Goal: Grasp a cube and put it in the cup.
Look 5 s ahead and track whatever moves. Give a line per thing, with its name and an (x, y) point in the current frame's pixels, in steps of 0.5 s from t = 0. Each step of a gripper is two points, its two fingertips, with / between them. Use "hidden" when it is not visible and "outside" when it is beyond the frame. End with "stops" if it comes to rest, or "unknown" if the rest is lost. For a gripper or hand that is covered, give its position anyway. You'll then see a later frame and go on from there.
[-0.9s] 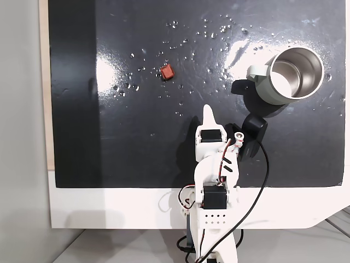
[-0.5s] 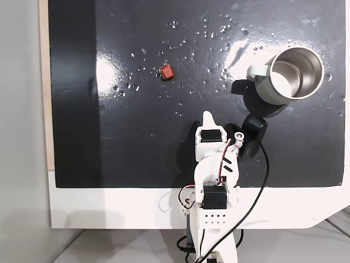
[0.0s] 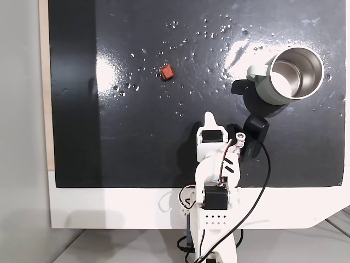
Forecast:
gripper: (212, 114)/(212, 114) (208, 90)/(208, 90) (207, 67)/(207, 67) (193, 59)/(193, 59) (178, 59)/(178, 59) (175, 69)/(171, 57) (172, 75)/(166, 56) (174, 81)/(168, 64) (174, 78)/(169, 66) (173, 77)/(171, 70) (165, 54)/(162, 45)

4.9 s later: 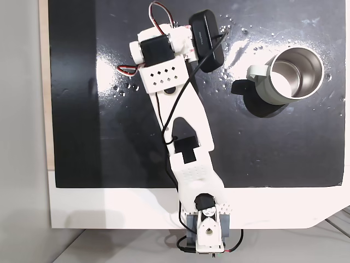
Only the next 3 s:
small red cube: hidden hidden hidden (314, 61) (303, 63) (287, 71) (277, 87)
gripper: (166, 57)/(163, 49) (161, 44)/(159, 34) (225, 33)/(227, 23) (309, 63)/(316, 55) (316, 70)/(323, 62) (314, 71)/(335, 48) (305, 68)/(323, 47)

